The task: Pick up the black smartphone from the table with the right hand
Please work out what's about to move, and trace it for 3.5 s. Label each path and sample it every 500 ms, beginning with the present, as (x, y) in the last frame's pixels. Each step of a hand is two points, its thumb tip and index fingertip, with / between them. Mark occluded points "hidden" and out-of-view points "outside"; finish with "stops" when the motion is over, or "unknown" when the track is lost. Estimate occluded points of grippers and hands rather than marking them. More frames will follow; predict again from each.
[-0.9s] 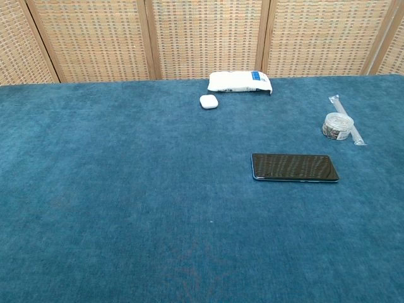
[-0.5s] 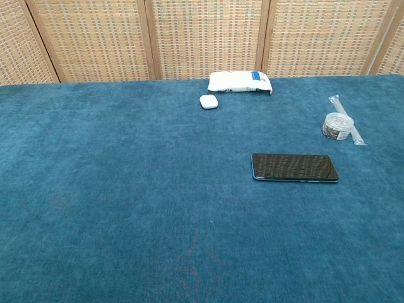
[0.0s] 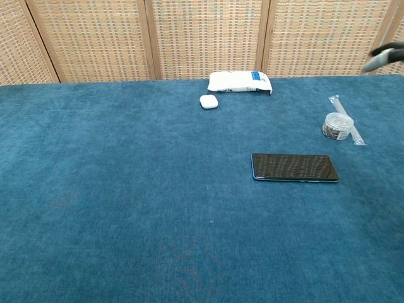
black smartphone with blue back: (294, 167) (294, 167) (294, 167) (294, 167) (287, 165) (267, 155) (249, 137) (291, 145)
right robot hand: (403, 109)/(363, 70) (297, 158)/(275, 116) (276, 179)/(263, 142) (275, 181)/(266, 151) (268, 180)/(260, 151) (253, 167)/(246, 134) (254, 144)/(251, 99) (307, 153)/(299, 106)

